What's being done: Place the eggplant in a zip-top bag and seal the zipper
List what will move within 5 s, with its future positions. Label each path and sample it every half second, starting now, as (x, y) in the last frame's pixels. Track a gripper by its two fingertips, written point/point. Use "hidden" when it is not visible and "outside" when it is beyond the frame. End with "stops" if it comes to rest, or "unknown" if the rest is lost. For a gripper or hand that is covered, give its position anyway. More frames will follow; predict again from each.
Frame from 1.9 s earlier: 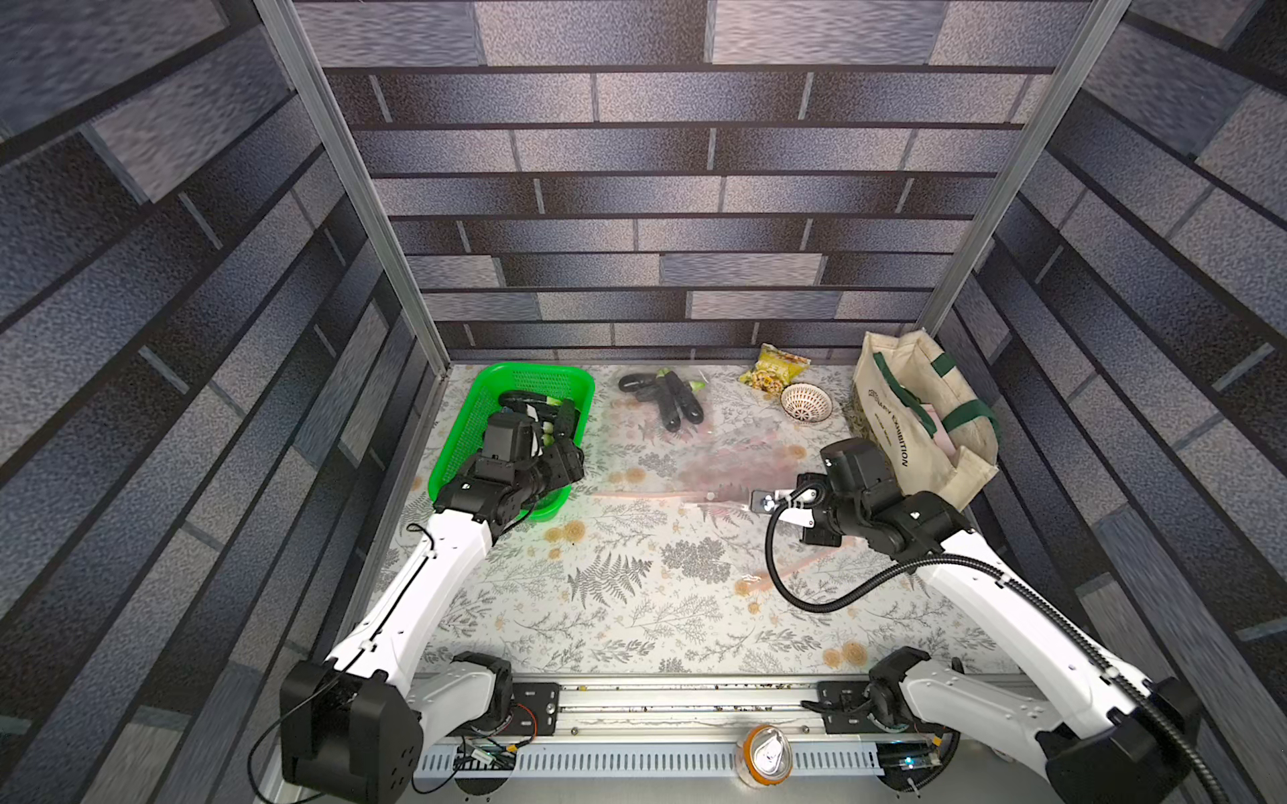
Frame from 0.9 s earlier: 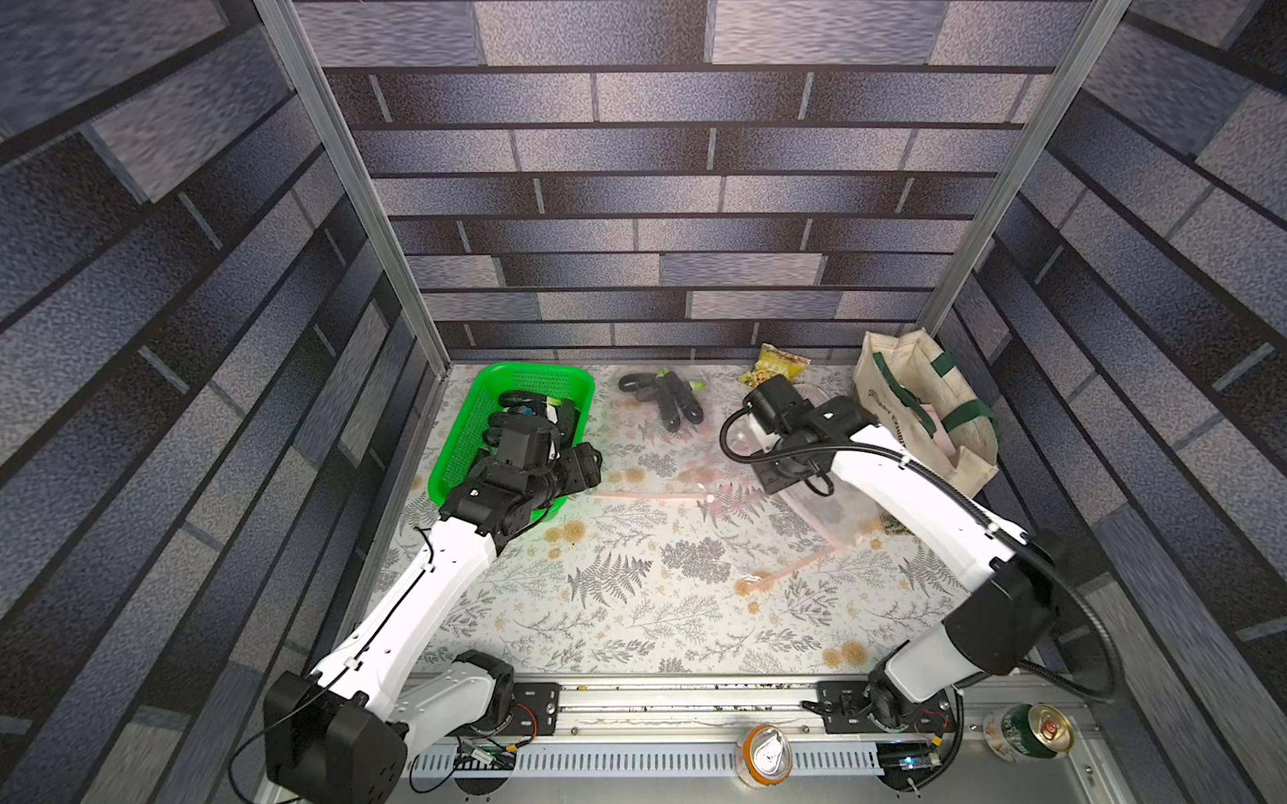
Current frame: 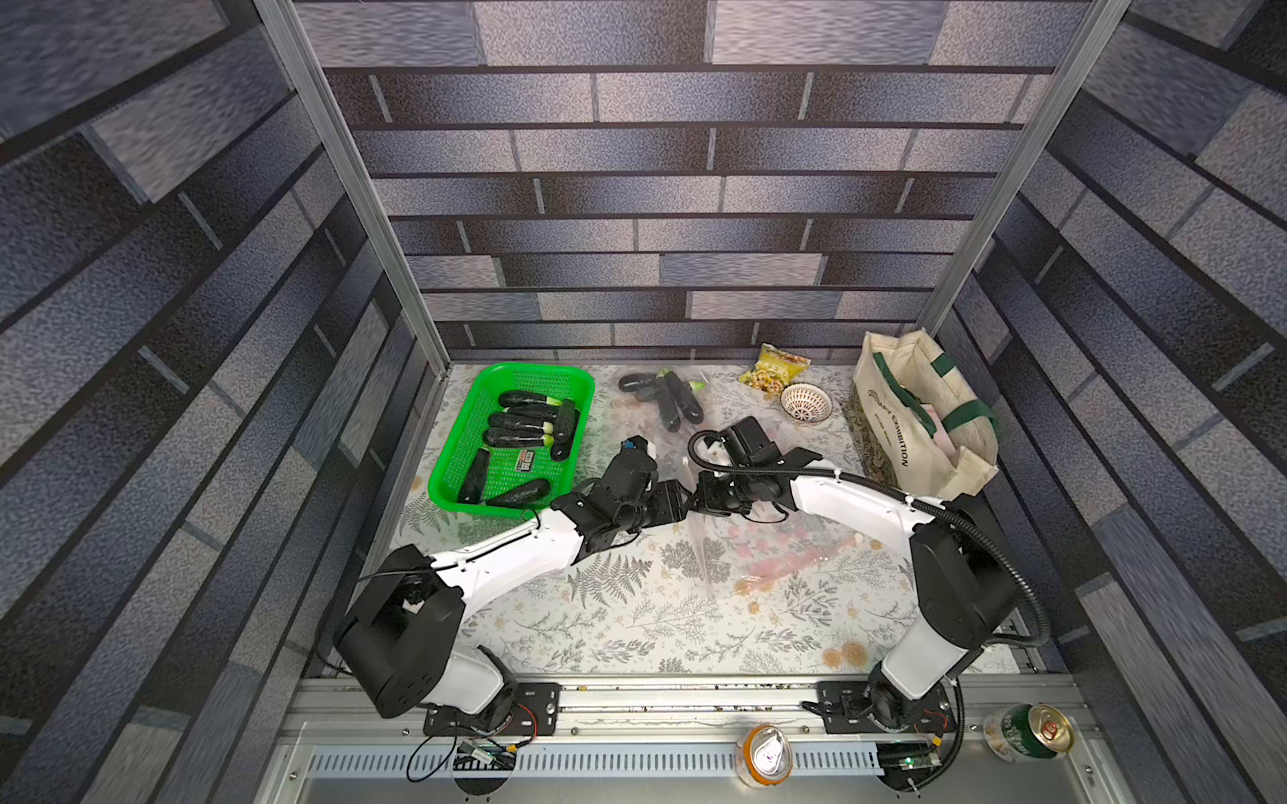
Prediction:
clear zip-top bag: (760, 523) (760, 519) (760, 516) (754, 512) (748, 506) (769, 495) (754, 507) stops
robot's left gripper: (663, 503)/(690, 497) (662, 503)/(684, 499) (683, 510)/(690, 508) (694, 502)/(695, 502) (687, 503)/(688, 503) (698, 483)/(699, 482) (658, 496)/(688, 493) (546, 456)/(579, 442) (493, 464)/(523, 447) (503, 455)/(521, 428) (509, 456)/(519, 429)
robot's right gripper: (689, 506)/(689, 506) (690, 500)/(691, 500) (695, 502)/(696, 502) (705, 519)/(713, 521) (735, 509)/(736, 509) (765, 479)/(766, 479) (742, 510)/(742, 510) (727, 507)/(728, 507) stops

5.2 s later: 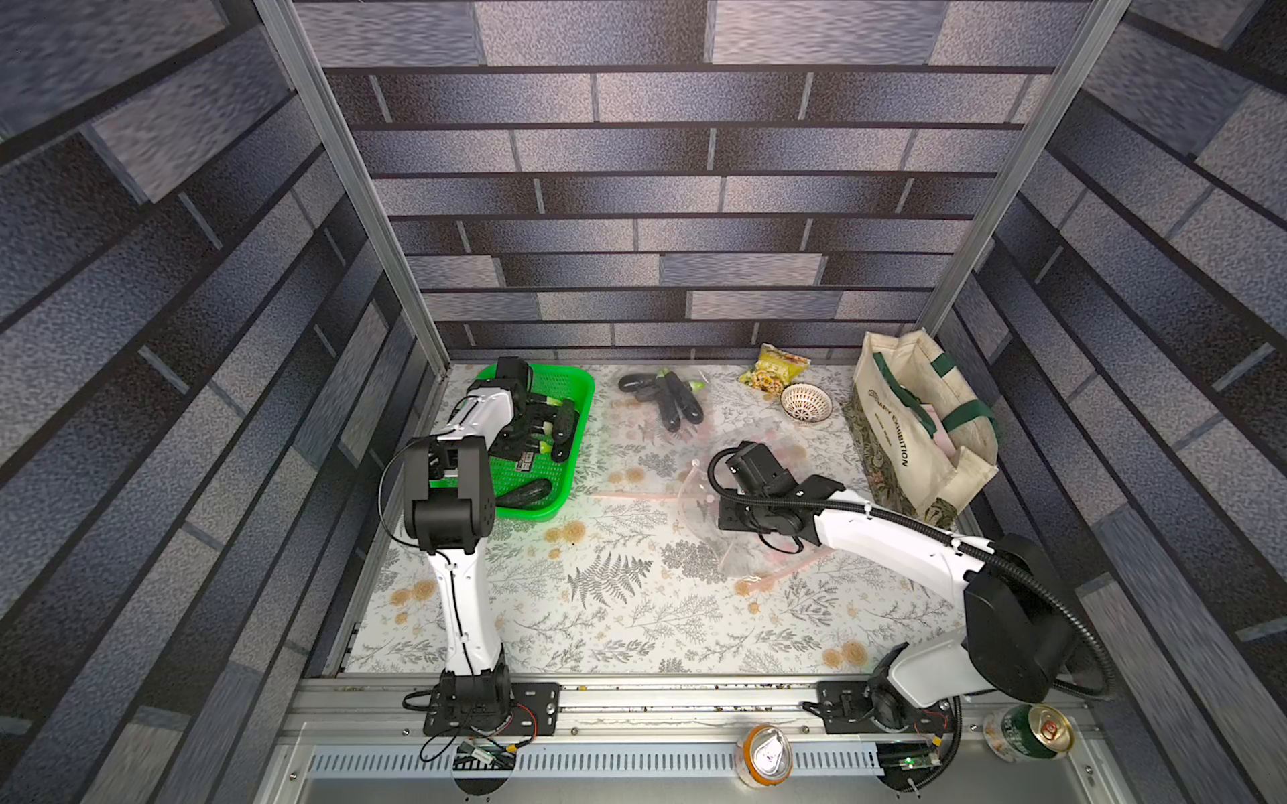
dark eggplant 1: (517, 438) (522, 438) (546, 427) (636, 450) (681, 466) (709, 493) (734, 507) stops
robot's left gripper: (507, 458)/(515, 433) (509, 456)/(514, 442) (514, 415)/(527, 400) (637, 454)/(653, 446) (679, 473)/(696, 468) (671, 482)/(706, 473) (560, 437)/(594, 418) (521, 448)/(548, 427) (538, 428)/(562, 410) (554, 424)/(571, 413) (537, 408)/(553, 401)

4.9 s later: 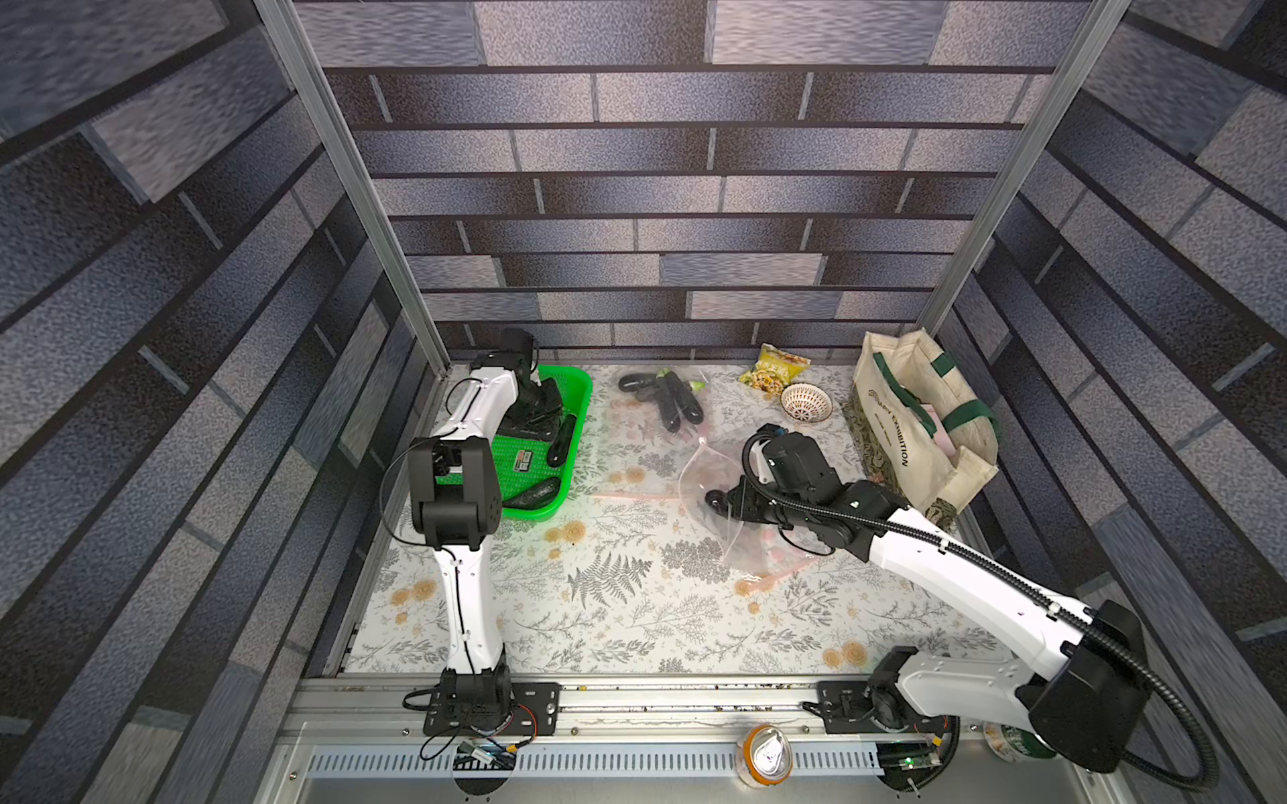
clear zip-top bag: (746, 511) (741, 507) (743, 507) (760, 507) (772, 509) (782, 512) (790, 515) (790, 517) (778, 519) stops
dark eggplant 1: (738, 507) (726, 501) (724, 504) (753, 506) (771, 510) (785, 514) (800, 521) (798, 527) (772, 527) (767, 522) (769, 517)
dark eggplant 2: (551, 410) (625, 489) (686, 533) (709, 536) (712, 536) (712, 538) (712, 539) (702, 539) (690, 472) (713, 479) (739, 501)
robot's left gripper: (545, 419)/(560, 411) (580, 410)/(599, 405) (658, 450)/(678, 447) (639, 494)/(666, 479) (677, 536)/(702, 511) (685, 546)/(706, 520) (691, 549)/(708, 528) (685, 537)/(696, 525) (676, 471)/(689, 463) (700, 478)/(716, 473) (709, 478)/(739, 471)
robot's right gripper: (729, 495)/(730, 495) (721, 487)/(722, 487) (715, 490)/(716, 490) (750, 495)/(751, 495) (778, 494)/(779, 494) (796, 506)/(797, 506) (798, 513)/(799, 514) (793, 519)/(794, 519) (765, 513)/(766, 513) (759, 504)/(759, 504) (758, 502)/(759, 502)

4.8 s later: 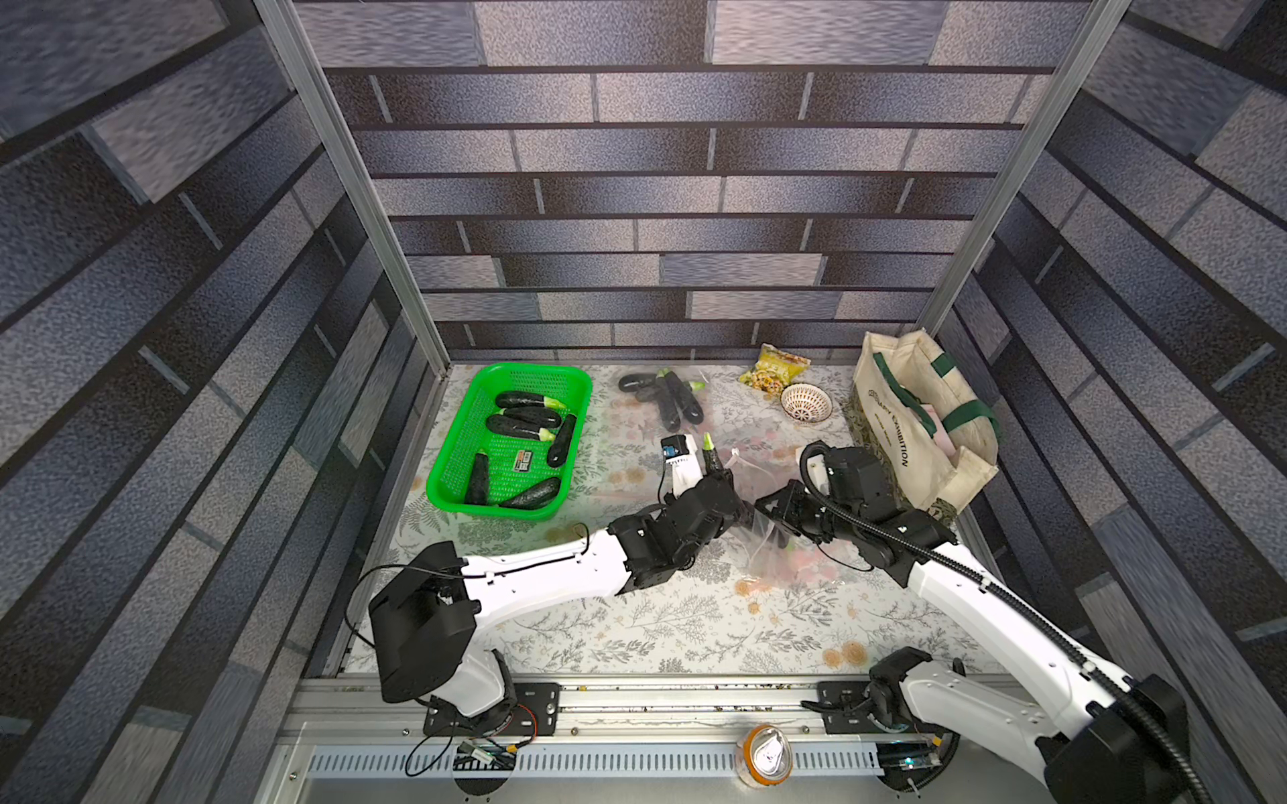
clear zip-top bag: (778, 517) (780, 515) (786, 505) (791, 496) (779, 503) (766, 510) (765, 508) (765, 505) (764, 505) (763, 504) (754, 502)
dark eggplant 1: (768, 521) (770, 511) (785, 512) (799, 514) (802, 523) (802, 530) (801, 529) (801, 527) stops
dark eggplant 2: (722, 482) (766, 529) (781, 519) (795, 509) (801, 521) (804, 534) stops
dark eggplant 3: (561, 440) (561, 440) (561, 440) (561, 440) (561, 440) (561, 440) (561, 440) (561, 440) (558, 439) (554, 424) (593, 402)
robot's left gripper: (709, 479)/(730, 474) (691, 480)/(722, 472) (697, 496)/(722, 485) (714, 476)/(715, 475) (716, 464)/(720, 463) (625, 469)/(657, 455) (506, 464)/(532, 440) (529, 453)/(553, 439) (544, 451)/(568, 443) (543, 452)/(560, 447) (580, 418)/(599, 413)
robot's right gripper: (757, 503)/(758, 503) (760, 501)/(760, 501) (761, 497)/(762, 498) (782, 477)/(783, 477) (805, 457)/(806, 457) (768, 493)/(769, 493) (754, 490)/(755, 490) (754, 491)/(755, 492) (752, 494)/(753, 494) (752, 494)/(753, 494) (740, 489)/(741, 490)

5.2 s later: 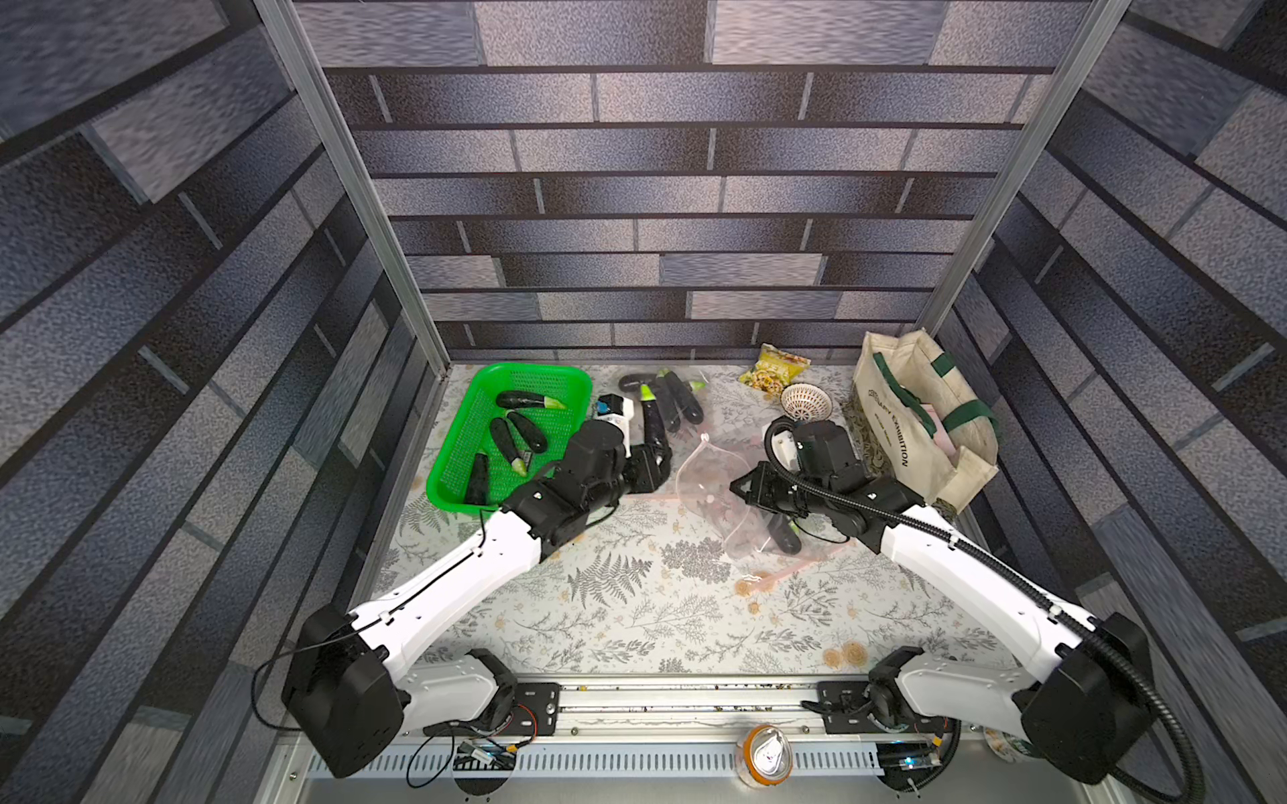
dark eggplant 1: (780, 529) (770, 531) (766, 529) (765, 529) (767, 530) (773, 528) (776, 527) (767, 529) (758, 530) (738, 521) (714, 510)
dark eggplant 2: (784, 533) (774, 535) (776, 535) (777, 535) (780, 535) (787, 534) (790, 533) (779, 535) (768, 536) (746, 527) (720, 516)
dark eggplant 3: (656, 428) (714, 442) (756, 497) (773, 519) (775, 519) (779, 521) (782, 521) (771, 522) (760, 522) (738, 511) (712, 498)
dark eggplant 4: (507, 444) (507, 444) (507, 444) (507, 444) (507, 444) (507, 444) (521, 446) (601, 453) (682, 461) (697, 464) (695, 465)
robot's left gripper: (649, 454)/(668, 451) (708, 466)/(729, 466) (702, 478)/(734, 477) (579, 439)/(610, 424) (483, 468)/(510, 450) (487, 447)/(511, 433) (494, 446)/(510, 440) (552, 388)/(571, 381) (680, 439)/(699, 438) (691, 447)/(723, 446) (631, 429)/(667, 424)

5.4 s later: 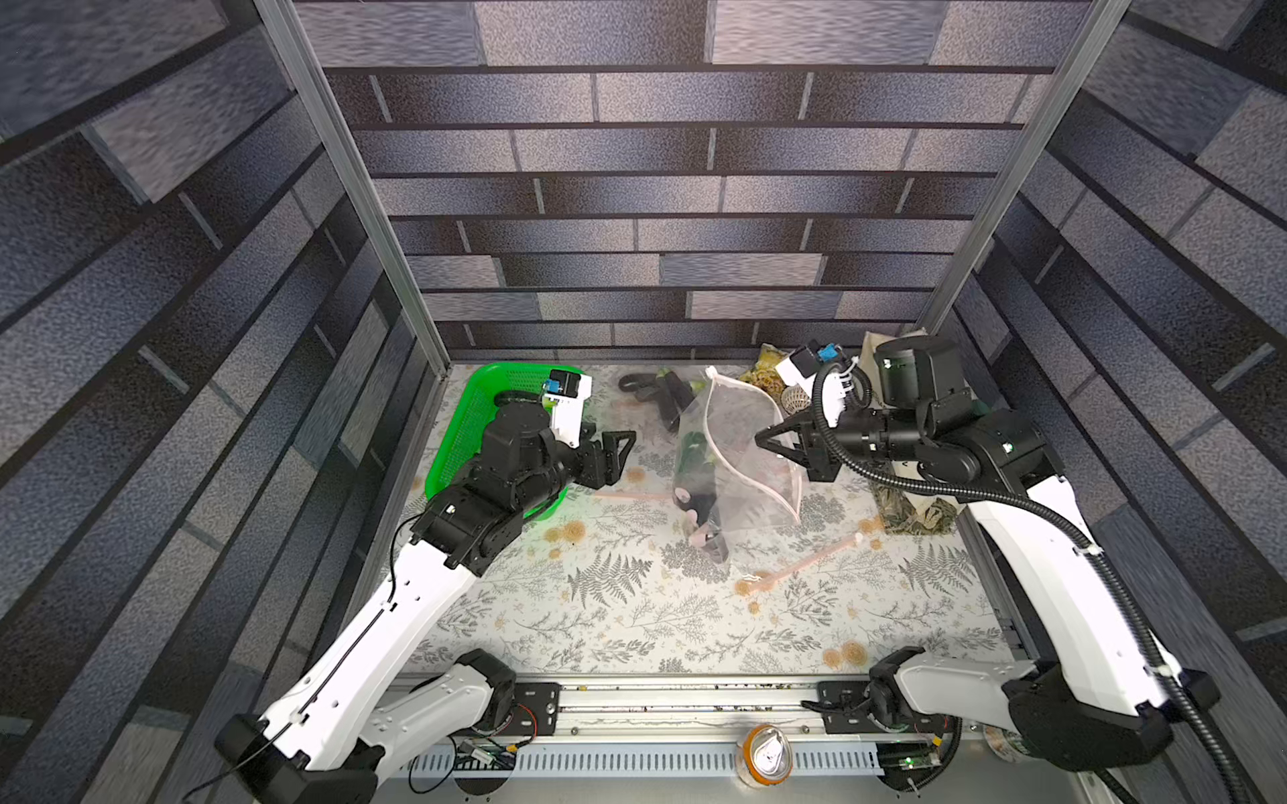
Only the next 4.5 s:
clear zip-top bag: (732, 462) (735, 533) (732, 545) (727, 554) (716, 551) (701, 548) (691, 551) (681, 558) (683, 544) (674, 543)
dark eggplant 1: (696, 500) (733, 581) (727, 574) (723, 582) (719, 579) (696, 581) (676, 587) (664, 593) (666, 578) (633, 585)
dark eggplant 2: (700, 507) (738, 589) (733, 581) (731, 588) (725, 585) (702, 586) (683, 591) (672, 597) (681, 580) (646, 587)
dark eggplant 3: (692, 486) (725, 565) (723, 561) (717, 571) (713, 570) (688, 572) (662, 578) (651, 584) (650, 572) (621, 575)
dark eggplant 4: (694, 466) (716, 537) (717, 543) (714, 557) (714, 558) (700, 567) (686, 579) (674, 586) (693, 574) (666, 577)
robot's left gripper: (598, 429)/(636, 437) (655, 485)/(681, 521) (675, 486)/(692, 534) (668, 485)/(676, 532) (691, 505)/(692, 524) (666, 504)/(667, 512) (662, 504)/(663, 511) (651, 500)/(652, 507) stops
robot's right gripper: (756, 441)/(757, 440) (747, 505)/(747, 504) (752, 519)/(752, 518) (753, 525)/(753, 524) (753, 526)/(753, 525) (757, 520)/(757, 479) (723, 517)/(733, 462) (765, 567)/(784, 499) (748, 565)/(766, 505) (762, 550)/(790, 491)

